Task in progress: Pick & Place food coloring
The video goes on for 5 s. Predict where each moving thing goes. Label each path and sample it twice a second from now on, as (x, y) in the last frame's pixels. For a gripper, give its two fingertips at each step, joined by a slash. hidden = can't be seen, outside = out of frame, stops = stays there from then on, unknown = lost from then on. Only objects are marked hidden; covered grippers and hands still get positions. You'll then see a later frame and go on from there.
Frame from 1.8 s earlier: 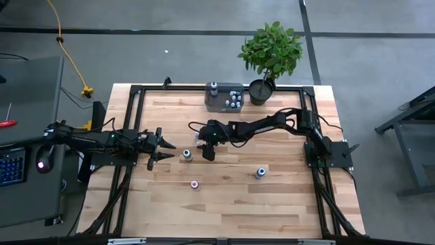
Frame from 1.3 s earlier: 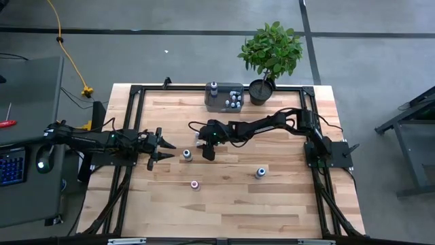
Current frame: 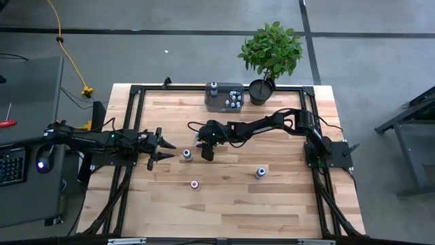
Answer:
robot's right gripper: (196, 146)/(197, 141) (196, 145)/(196, 144) (196, 146)/(196, 144) (198, 141)/(198, 139) (207, 117)/(208, 115) (215, 92)/(216, 91) (215, 88)/(216, 87) (222, 89)/(223, 89) (219, 95)/(221, 95) (219, 99)/(221, 99) (221, 100)/(223, 100)

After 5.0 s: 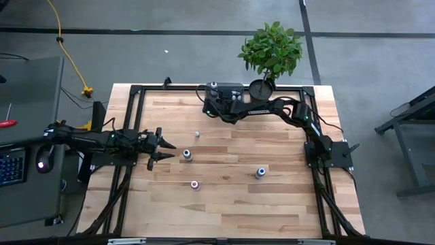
robot's right gripper: (221, 100)/(223, 100) (221, 102)/(223, 102) (219, 101)/(224, 102) (215, 100)/(219, 100) (212, 96)/(217, 95) (201, 101)/(203, 96) (204, 122)/(204, 117) (200, 130)/(200, 124) (199, 138)/(198, 131) stops

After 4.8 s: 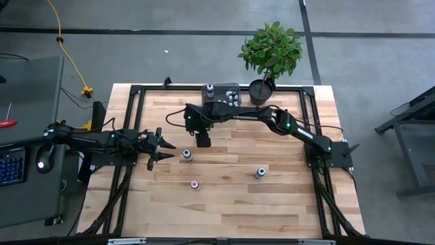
robot's right gripper: (197, 136)/(196, 129) (197, 138)/(197, 131) (196, 137)/(196, 131) (196, 135)/(196, 132) (197, 133)/(196, 132) (193, 124)/(193, 122) (193, 114)/(194, 112) (201, 100)/(202, 98) (214, 85)/(215, 84) (217, 88)/(218, 87) (220, 91)/(222, 90)

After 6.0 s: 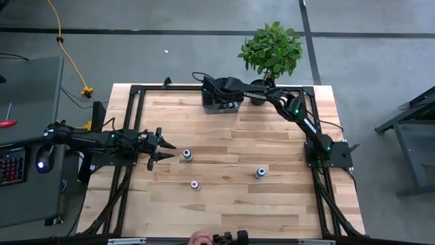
robot's right gripper: (222, 98)/(223, 98) (225, 97)/(227, 97) (224, 99)/(226, 99) (224, 96)/(229, 96) (220, 94)/(226, 91) (216, 114)/(219, 108) (245, 136)/(248, 129) (270, 156)/(273, 149) (269, 167)/(270, 160) (267, 173)/(266, 166) (264, 173)/(262, 163)

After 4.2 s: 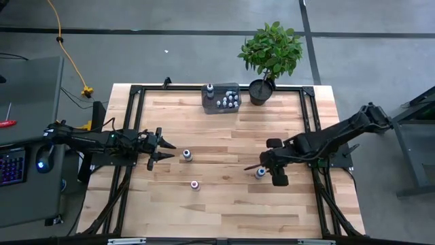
large blue food coloring bottle: (260, 174) (260, 174) (260, 174) (260, 174) (260, 174) (260, 174) (260, 174) (256, 172) (249, 169) (230, 139) (210, 109)
robot's right gripper: (267, 172)/(266, 164) (266, 172)/(265, 164) (264, 176)/(263, 166) (262, 175)/(261, 165) (261, 177)/(260, 168) (261, 176)/(260, 167) (261, 176)/(261, 170) (261, 176)/(260, 170) (250, 171)/(250, 165) (234, 142)/(234, 136) (205, 112)/(207, 106)

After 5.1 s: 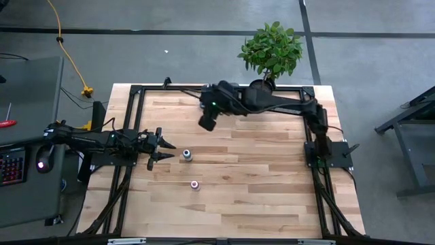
large blue food coloring bottle: (206, 103) hidden hidden hidden hidden hidden hidden hidden (222, 93) stops
robot's right gripper: (203, 108)/(206, 103) (208, 88)/(212, 84) (215, 80)/(220, 78) (218, 84)/(222, 82) (219, 87)/(224, 85) (218, 90)/(222, 88) (219, 89)/(223, 87) (218, 88)/(223, 87) (216, 83)/(221, 81) (209, 81)/(213, 76) (210, 113)/(212, 106)

